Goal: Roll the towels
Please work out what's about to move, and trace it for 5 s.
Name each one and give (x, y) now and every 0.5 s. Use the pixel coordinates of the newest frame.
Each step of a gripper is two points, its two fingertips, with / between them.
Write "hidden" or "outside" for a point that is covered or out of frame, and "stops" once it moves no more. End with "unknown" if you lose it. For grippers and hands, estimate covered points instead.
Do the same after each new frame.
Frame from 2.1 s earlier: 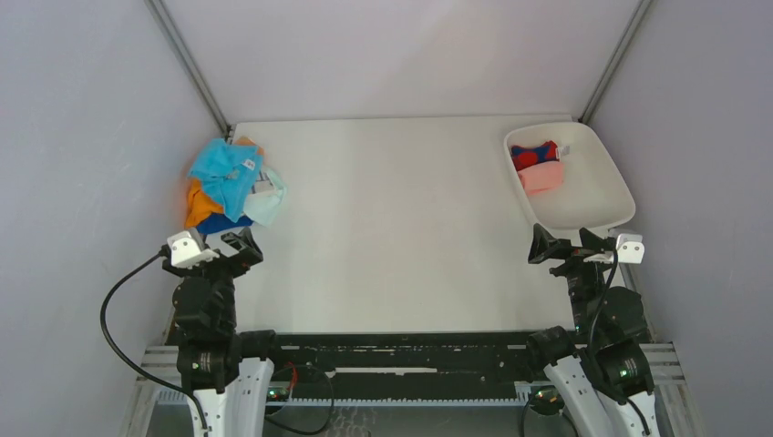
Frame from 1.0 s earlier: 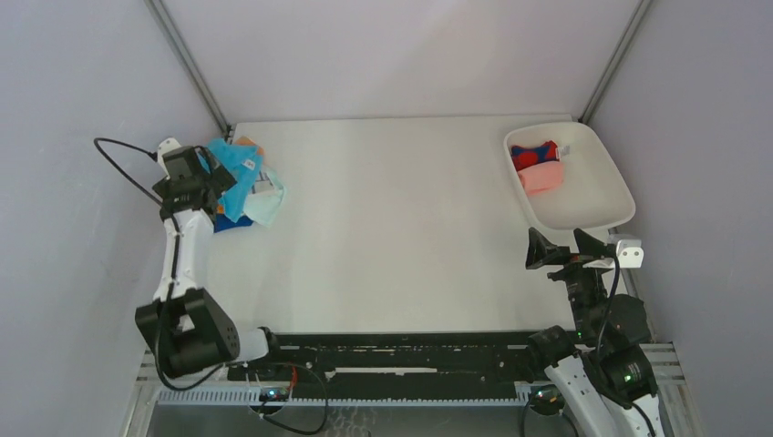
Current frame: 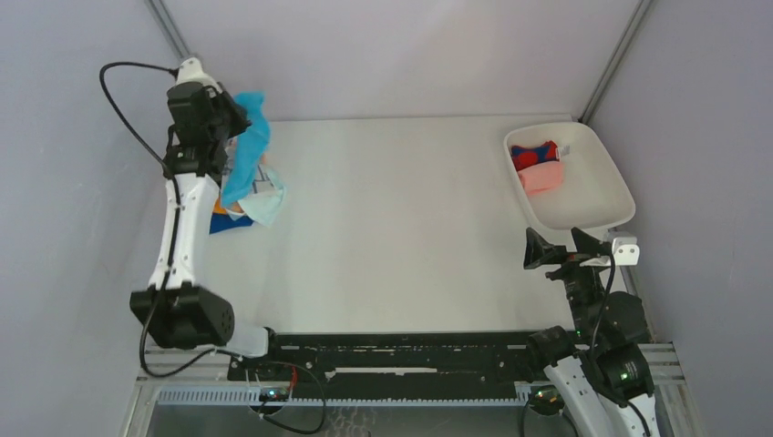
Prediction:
turquoise towel: (245, 150) (351, 189) (407, 218) (406, 236) (405, 247) (405, 247) (404, 247) (398, 243) (376, 225) (363, 233) (361, 250)
robot's left gripper: (242, 109)/(242, 109) (339, 134)/(339, 134) (411, 197)/(414, 196) (323, 219)/(340, 209) (346, 238)/(364, 230) (354, 232)/(368, 220) (370, 227)/(380, 219) (363, 216)/(363, 216) (305, 205)/(305, 205) (303, 222)/(303, 222) (308, 227)/(308, 227)
robot's right gripper: (529, 227)/(572, 227) (510, 226)/(549, 216) (483, 231)/(518, 219) (436, 250)/(465, 234) (423, 260)/(449, 247) (423, 266)/(448, 252) (425, 268)/(450, 255) (441, 271)/(457, 265) (470, 214)/(471, 214) (467, 173)/(483, 173) (423, 234)/(439, 226)

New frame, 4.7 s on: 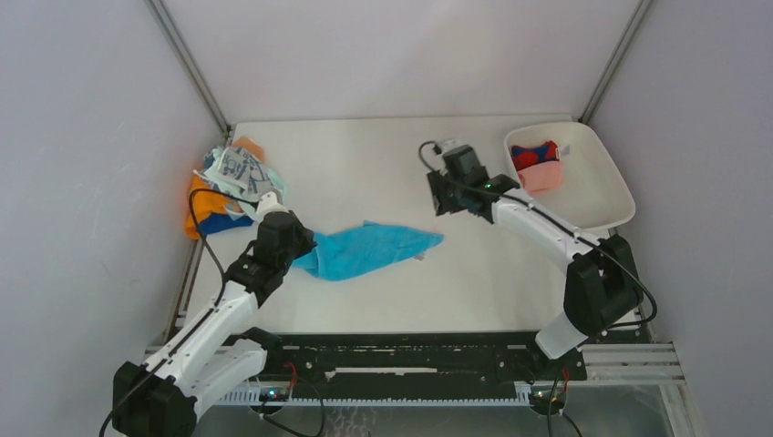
turquoise towel: (361, 250) (361, 250) (361, 250) (360, 249) (407, 212) (440, 209) (427, 247) (409, 265) stops
robot's left gripper: (310, 231)/(310, 231) (303, 226)/(303, 226) (303, 236)/(303, 236) (303, 237)/(303, 237) (295, 238)/(306, 232) (296, 231)/(313, 222) (310, 235)/(327, 226) (302, 238)/(319, 228) (294, 255)/(311, 244) (318, 273)/(336, 265) (323, 278)/(341, 269)
robot's right gripper: (438, 205)/(455, 200) (430, 229)/(445, 225) (434, 235)/(445, 234) (430, 236)/(432, 236) (440, 158)/(441, 158) (417, 146)/(418, 146) (397, 236)/(398, 236) (369, 252)/(369, 251) (347, 263)/(357, 251) (439, 234)/(454, 231) (446, 228)/(456, 227)

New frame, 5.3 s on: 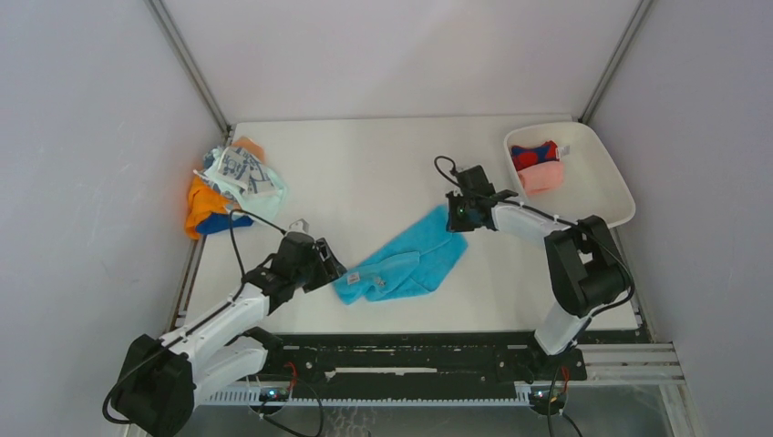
turquoise towel: (405, 263) (446, 242) (447, 241) (439, 237) (431, 232) (439, 234) (437, 235) (437, 235) (435, 231) (404, 200) (392, 224)
robot's left gripper: (327, 277)/(344, 269) (339, 265)/(358, 259) (383, 246)/(403, 242) (388, 254)/(388, 254) (321, 268)/(330, 265) (309, 265)/(329, 252) (337, 232)/(355, 217) (351, 224)/(363, 212) (353, 220)/(353, 220) (299, 178)/(299, 178) (270, 200)/(270, 200)
robot's right gripper: (450, 227)/(451, 227) (465, 192)/(466, 192) (464, 193)/(465, 193) (469, 194)/(470, 194) (489, 191)/(489, 192) (480, 196)/(481, 196) (471, 201)/(472, 201) (470, 203)/(471, 204) (473, 201)/(474, 201) (507, 169)/(508, 169) (516, 169)/(517, 169)

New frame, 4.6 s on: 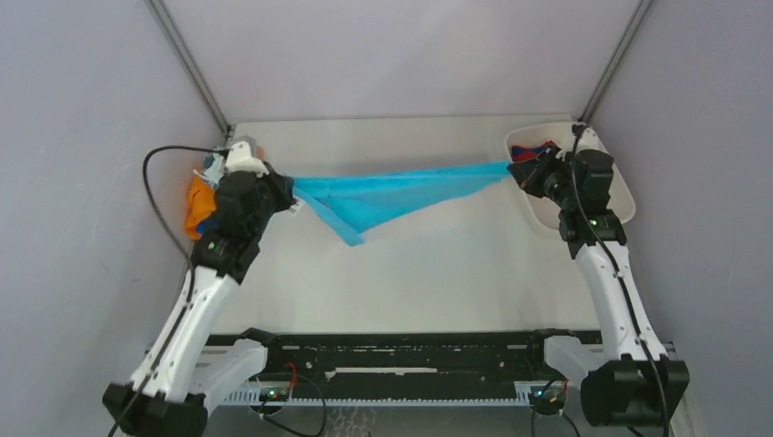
turquoise towel: (384, 198) (395, 234) (401, 237) (409, 228) (413, 221) (409, 228) (402, 240) (400, 252) stops
robot's left gripper: (289, 178)/(289, 178) (276, 209)/(276, 209) (305, 232)/(306, 232) (286, 199)/(303, 191) (333, 224)/(352, 218) (328, 247)/(345, 239) (310, 266)/(326, 256) (310, 242)/(325, 234) (305, 244)/(315, 237) (290, 232)/(305, 224) (285, 239)/(302, 232)
robot's right gripper: (512, 166)/(513, 166) (513, 173)/(514, 173) (483, 195)/(483, 195) (478, 151)/(485, 155) (472, 183)/(487, 189) (458, 221)/(475, 226) (449, 271)/(469, 275) (455, 218)/(473, 224) (464, 208)/(479, 215) (473, 189)/(486, 190) (467, 205)/(477, 203)

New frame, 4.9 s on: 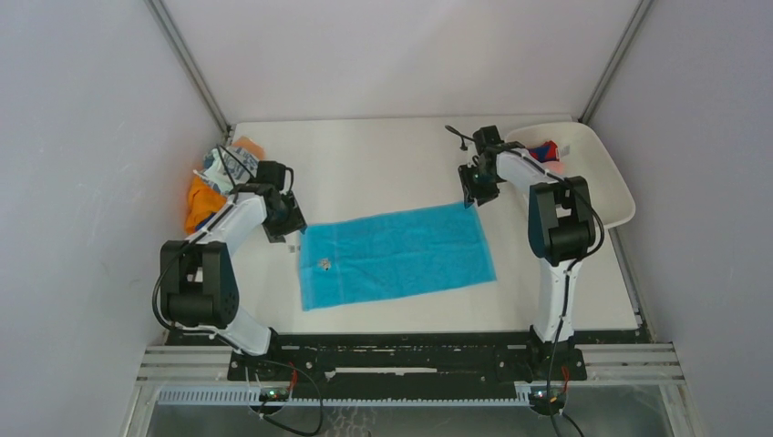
turquoise towel: (396, 255) (397, 254) (399, 254) (399, 254) (399, 254) (399, 254) (399, 254) (404, 250) (402, 234) stops
robot's left gripper: (285, 239)/(302, 232) (285, 239)/(302, 232) (285, 241)/(303, 235) (297, 230)/(310, 225) (305, 223)/(312, 221) (304, 225)/(312, 222) (310, 224)/(315, 222) (312, 220)/(312, 220) (309, 197)/(309, 197) (303, 199)/(303, 199) (301, 220)/(301, 220)
robot's right gripper: (468, 206)/(478, 204) (466, 205)/(476, 202) (471, 204)/(475, 203) (474, 204)/(475, 204) (474, 204)/(475, 204) (474, 204)/(475, 204) (475, 204)/(475, 204) (481, 203)/(482, 203) (488, 190)/(489, 190) (494, 188)/(494, 188) (493, 203)/(493, 203)

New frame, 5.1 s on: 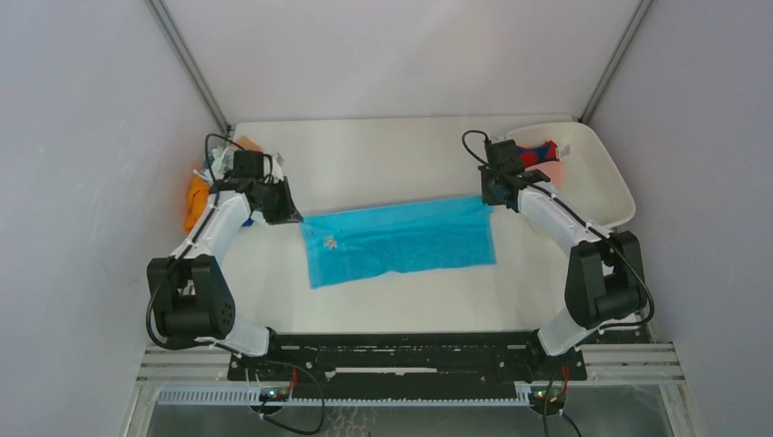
turquoise towel: (399, 239) (399, 225) (400, 224) (402, 230) (404, 230) (406, 237) (404, 208) (402, 188) (405, 224) (406, 234) (404, 227)
robot's left gripper: (300, 219)/(300, 219) (299, 195)/(299, 195) (301, 204)/(301, 204) (307, 216)/(307, 216) (308, 207)/(308, 207) (310, 230)/(310, 230) (308, 212)/(308, 212) (294, 142)/(294, 142) (308, 238)/(308, 238) (309, 253)/(309, 253) (306, 222)/(306, 222)
robot's right gripper: (493, 197)/(494, 197) (495, 177)/(496, 177) (495, 179)/(496, 179) (493, 191)/(493, 191) (494, 190)/(495, 190) (500, 208)/(501, 208) (501, 201)/(502, 201) (509, 138)/(509, 138) (504, 218)/(504, 218) (505, 238)/(506, 238) (497, 203)/(498, 203)

